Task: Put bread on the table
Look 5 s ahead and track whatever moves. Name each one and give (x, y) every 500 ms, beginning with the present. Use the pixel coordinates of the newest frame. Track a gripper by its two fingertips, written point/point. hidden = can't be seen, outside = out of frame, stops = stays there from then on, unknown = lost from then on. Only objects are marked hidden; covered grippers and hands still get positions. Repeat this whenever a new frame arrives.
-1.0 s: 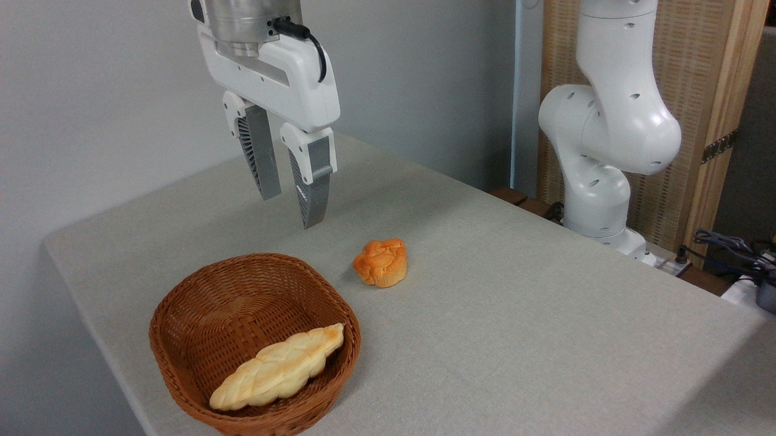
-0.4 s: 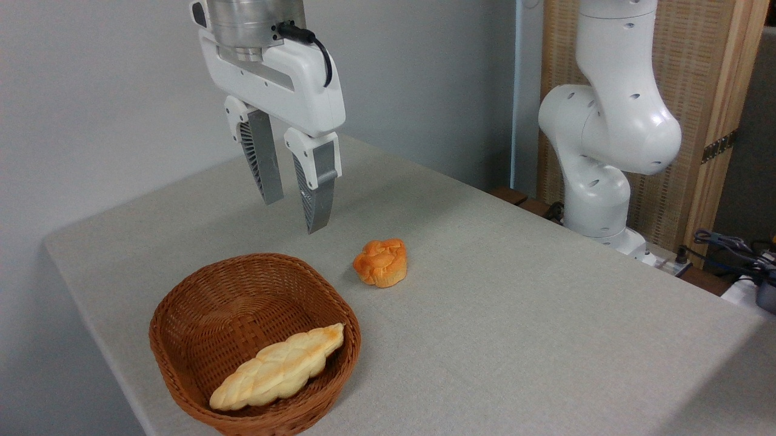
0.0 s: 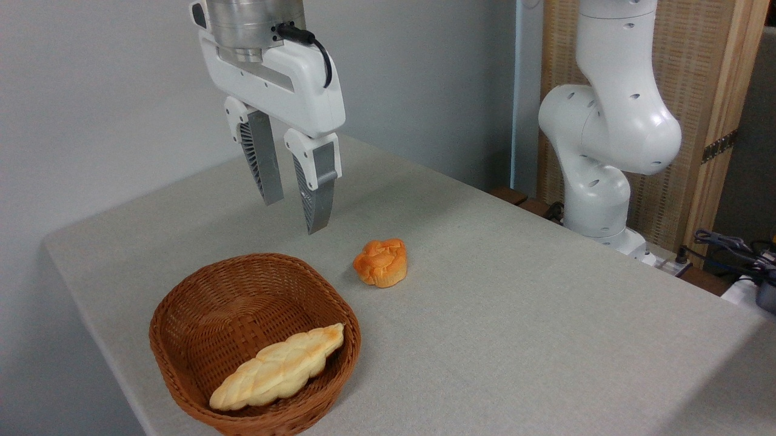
long braided bread: (278, 368) (278, 368) (278, 368) (278, 368) (272, 369) (267, 371) (263, 372) (262, 371) (247, 302) (371, 247) (413, 249)
robot gripper: (274, 201)/(318, 230) (248, 220)/(289, 253) (253, 269)/(293, 304) (267, 326)/(304, 361) (268, 334)/(297, 367) (269, 341)/(290, 372) (269, 348)/(284, 375) (270, 353)/(279, 369) (257, 287)/(269, 298) (378, 233)/(389, 240) (420, 239)/(430, 246)

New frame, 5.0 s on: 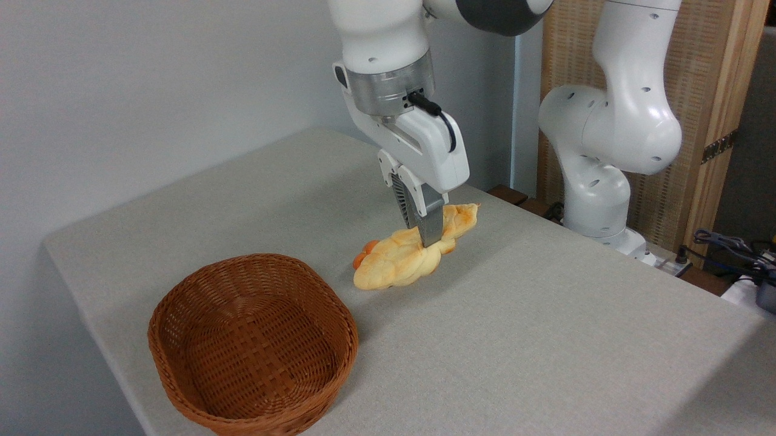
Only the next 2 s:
long braided bread: (413, 249) (438, 286) (459, 315) stops
robot gripper: (420, 239)/(430, 246) (411, 232)/(438, 254) (396, 225)/(435, 258) (342, 219)/(385, 249) (276, 219)/(318, 245)

